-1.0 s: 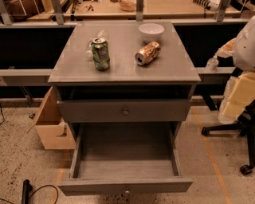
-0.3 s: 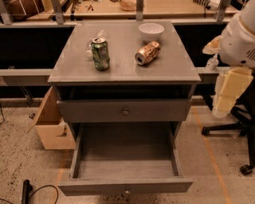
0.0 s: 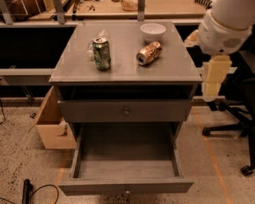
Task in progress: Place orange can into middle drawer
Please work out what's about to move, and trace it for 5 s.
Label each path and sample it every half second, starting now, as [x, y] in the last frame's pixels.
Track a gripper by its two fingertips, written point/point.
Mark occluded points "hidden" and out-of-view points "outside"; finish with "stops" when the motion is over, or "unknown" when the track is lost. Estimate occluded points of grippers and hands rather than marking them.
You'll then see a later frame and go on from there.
orange can: [148, 53] [148, 53] [148, 53] [148, 53] [148, 53] [148, 53] [148, 53] [148, 53] [148, 53] [151, 52] [159, 48]
robot gripper: [185, 44]/[209, 100] [161, 40]/[194, 85] [157, 38]/[192, 82] [154, 37]/[190, 78] [147, 36]/[186, 68] [139, 35]/[179, 62] [130, 37]/[169, 60] [133, 44]/[164, 61] [137, 51]/[159, 62] [141, 52]/[158, 60] [149, 47]/[166, 57]

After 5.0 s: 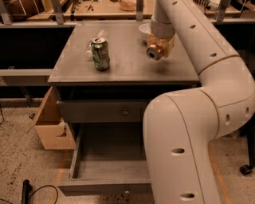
orange can: [159, 48] [167, 57] [167, 66] [168, 68] [170, 74] [162, 91] [147, 112] [137, 124] [137, 129] [135, 144] [132, 155]
robot gripper: [149, 47]/[166, 57] [157, 54]/[173, 67] [158, 61]/[171, 77] [158, 63]/[171, 79] [160, 68]/[172, 85] [153, 84]/[162, 103] [139, 106]/[145, 124] [130, 117]/[135, 136] [131, 122]/[135, 140] [129, 136]/[133, 154] [127, 148]/[131, 165]

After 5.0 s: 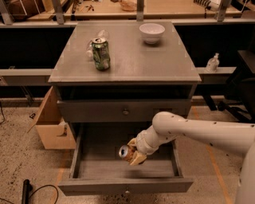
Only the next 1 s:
orange can: [132, 155] [131, 158] [130, 162]
robot gripper: [127, 148]/[131, 165] [126, 152]/[130, 168] [126, 156]/[129, 172]

